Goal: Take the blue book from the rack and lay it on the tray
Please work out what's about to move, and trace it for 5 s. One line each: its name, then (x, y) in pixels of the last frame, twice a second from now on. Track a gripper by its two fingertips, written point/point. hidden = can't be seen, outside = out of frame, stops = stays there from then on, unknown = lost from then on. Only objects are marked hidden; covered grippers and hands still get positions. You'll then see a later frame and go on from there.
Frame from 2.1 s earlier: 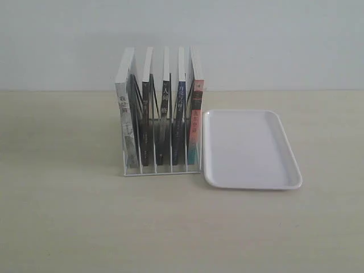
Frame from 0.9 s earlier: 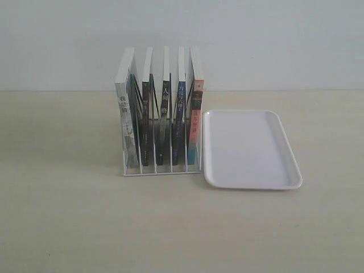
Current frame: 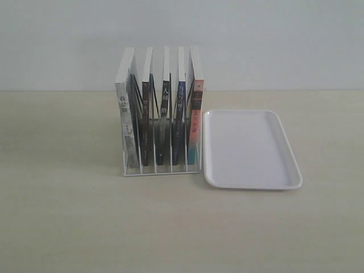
dark brown book: (146, 108) (146, 108) (146, 108) (146, 108) (146, 108) (146, 108) (146, 108) (146, 108) (147, 108) (150, 105) (148, 90)
robot's right gripper: outside outside outside outside (201, 66)/(201, 66) (128, 62)/(146, 60) (118, 65)/(140, 64) (129, 67)/(150, 66) (133, 81)/(153, 80) (142, 81)/(148, 81) (138, 56)/(144, 56)

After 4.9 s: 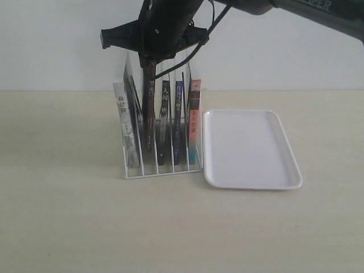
dark brown book: (148, 93) (147, 80) (148, 80) (150, 95) (150, 109) (142, 109) stops
robot's right gripper: (139, 63)/(145, 63) (138, 47)/(145, 46) (139, 47)/(146, 47) (144, 66)/(150, 65) (135, 71)/(161, 67) (195, 32)/(212, 25) (226, 56)/(226, 56) (230, 76)/(231, 75) (233, 59)/(233, 59) (184, 45)/(207, 48) (188, 57)/(210, 58)

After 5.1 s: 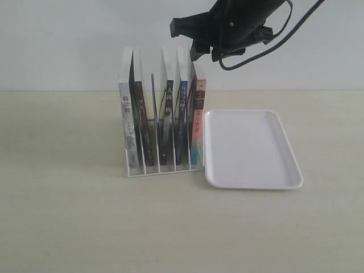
dark brown book: (142, 109) (142, 109) (142, 109) (145, 109) (151, 109) stops
red and teal book: (196, 106) (196, 106) (197, 106) (199, 106) (200, 101) (200, 84) (199, 87) (199, 90) (198, 93) (200, 94) (201, 97)
robot's right gripper: (188, 56)/(210, 57) (188, 70)/(209, 71) (187, 81)/(208, 82) (193, 86)/(203, 87) (193, 77)/(203, 78) (195, 54)/(205, 54) (195, 53)/(206, 54) (195, 53)/(206, 54) (194, 65)/(205, 65) (195, 68)/(205, 68) (196, 71)/(206, 71)

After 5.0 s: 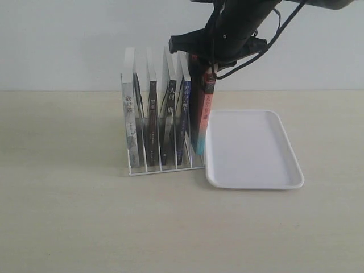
blue book: (183, 108) (183, 108) (183, 108) (183, 108) (183, 108) (183, 108) (184, 108) (185, 108) (185, 97) (181, 51) (182, 48)
red and teal book: (201, 97) (200, 107) (200, 107) (200, 107) (200, 107) (201, 107) (202, 107) (203, 107) (203, 107) (198, 107) (198, 107)
robot's right gripper: (196, 71)/(206, 71) (192, 72)/(211, 72) (196, 45)/(217, 45) (156, 46)/(178, 49) (171, 60)/(192, 60) (174, 70)/(191, 69) (173, 80)/(189, 80) (173, 87)/(189, 86) (180, 86)/(186, 86) (177, 14)/(184, 14) (179, 14)/(186, 15)

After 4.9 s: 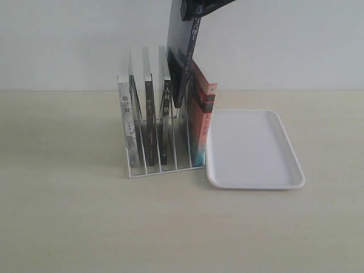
blue book: (182, 48) (183, 47) (232, 12) (323, 7) (341, 43) (305, 83) (277, 91) (266, 104) (251, 116) (249, 117) (248, 118)
robot's right gripper: (179, 14)/(186, 15) (180, 15)/(187, 15) outside outside (357, 25)/(361, 20) (326, 76)/(324, 69) (298, 88)/(297, 81) (293, 99)/(292, 92) (271, 118)/(270, 111) (269, 124)/(268, 118) (265, 132)/(268, 110)

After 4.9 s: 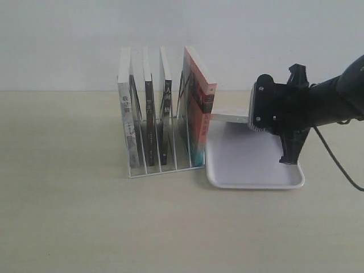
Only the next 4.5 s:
blue book: (248, 117) (246, 121) (248, 139) (249, 147) stops
robot's right gripper: (266, 127)/(268, 112) (261, 137)/(272, 105) (255, 120)/(268, 84) (299, 65)/(302, 64) (305, 60)/(308, 59) (305, 59)/(309, 58) outside outside outside outside

